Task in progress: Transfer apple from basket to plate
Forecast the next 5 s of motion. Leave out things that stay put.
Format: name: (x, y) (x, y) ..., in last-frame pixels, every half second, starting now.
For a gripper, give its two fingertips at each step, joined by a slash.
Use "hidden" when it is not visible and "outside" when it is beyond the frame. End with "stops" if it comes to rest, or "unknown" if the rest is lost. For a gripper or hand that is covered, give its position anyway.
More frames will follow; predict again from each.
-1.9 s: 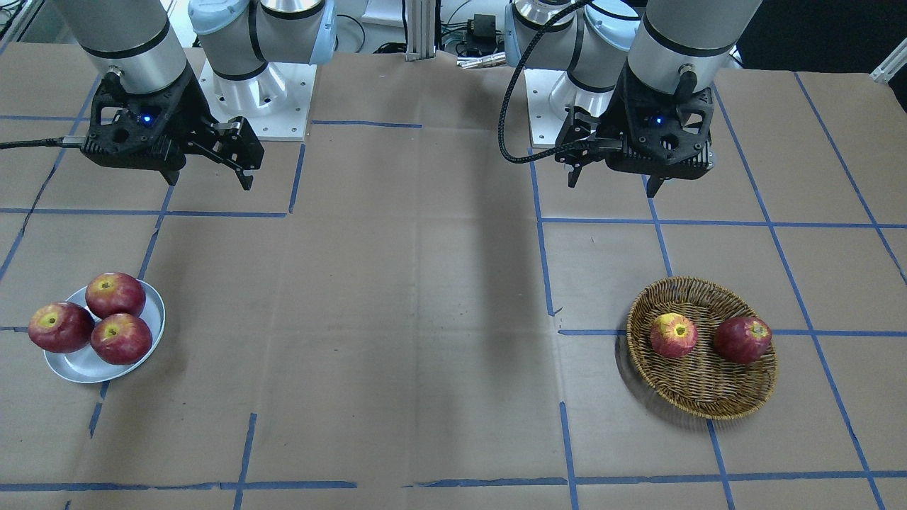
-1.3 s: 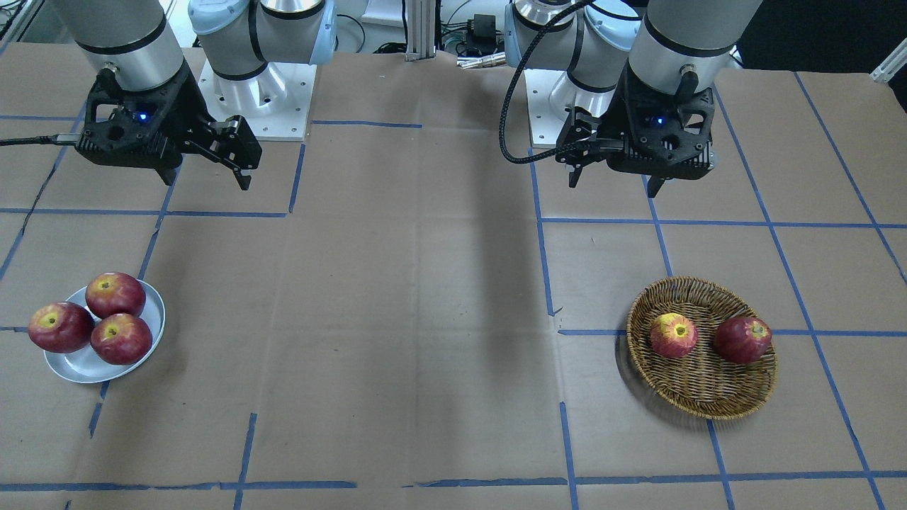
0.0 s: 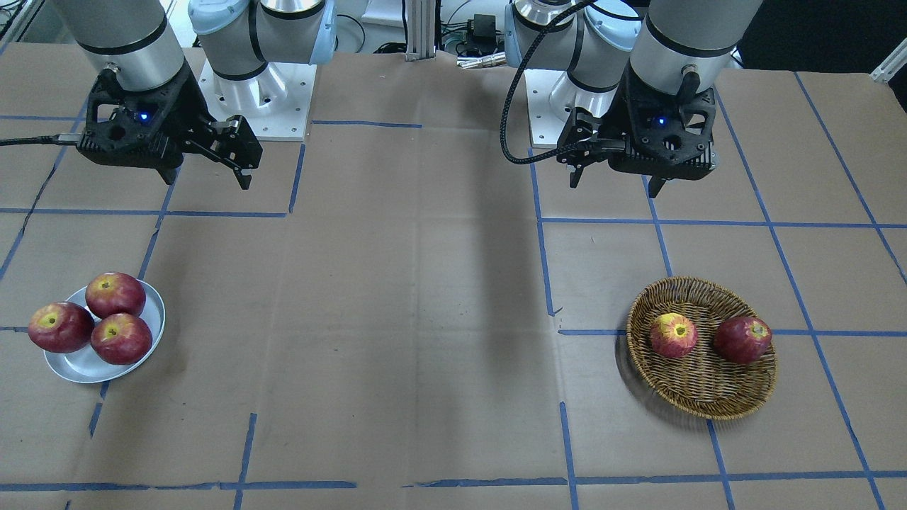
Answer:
red-yellow apple: (673, 334) (673, 334) (673, 334) (673, 334) (673, 334) (673, 334) (673, 334) (674, 335) (666, 337) (618, 335) (571, 333)
robot's left gripper: (646, 193)/(575, 184) (646, 193)/(575, 184) (648, 194)/(577, 185) (647, 207)/(578, 198) (701, 251)/(638, 238) (720, 305)/(665, 292) (705, 323)/(655, 310) (698, 329)/(654, 318) (690, 333)/(661, 326) (661, 327)/(633, 324) (565, 324)/(535, 323)

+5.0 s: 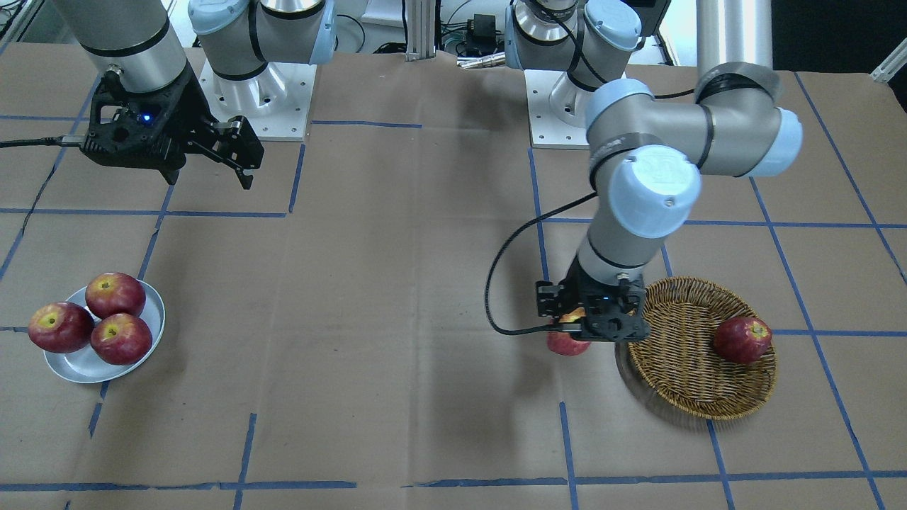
red-yellow apple: (570, 333) (508, 333) (446, 334) (414, 334) (413, 333) (412, 333) (412, 333) (412, 333) (412, 333) (375, 326) (317, 316)
robot's left gripper: (563, 324)/(533, 323) (466, 333)/(437, 332) (437, 334)/(410, 333) (433, 328)/(405, 327) (443, 324)/(392, 320) (496, 288)/(436, 284) (617, 227)/(551, 221) (654, 212)/(585, 203) stops
robot's right gripper: (247, 184)/(179, 180) (247, 184)/(179, 180) (247, 184)/(179, 180) (248, 185)/(180, 181) (246, 185)/(178, 181) (248, 201)/(179, 197) (297, 234)/(230, 229) (396, 286)/(335, 281) (440, 326)/(386, 322) (440, 336)/(391, 333) (421, 336)/(392, 333)

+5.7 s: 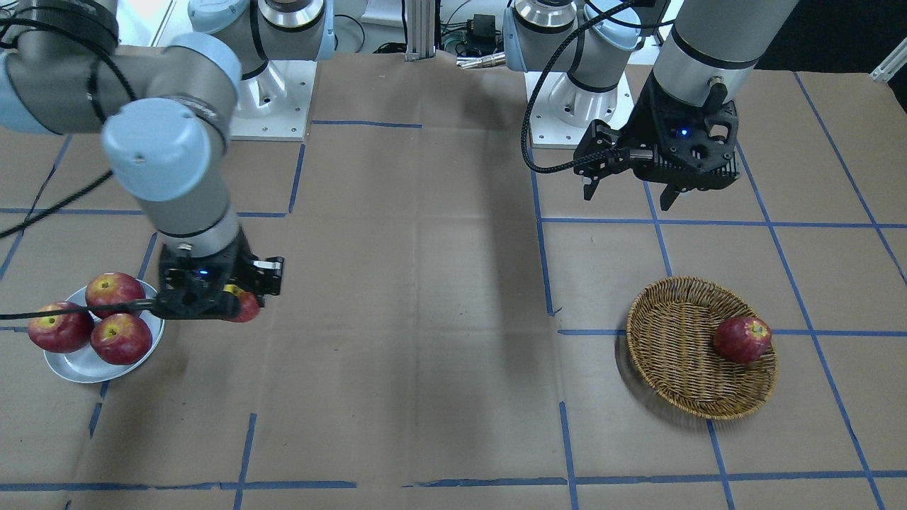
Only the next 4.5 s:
red-yellow apple: (237, 302) (182, 305) (127, 307) (73, 310) stops
robot's right gripper: (236, 295)/(200, 296) (119, 284)/(81, 289) (94, 298)/(58, 304) (94, 310)/(59, 316) (102, 304)/(40, 315) (91, 278)/(19, 287) (169, 206)/(98, 207) (238, 179)/(168, 177) (244, 176)/(174, 175) (245, 176)/(175, 175)

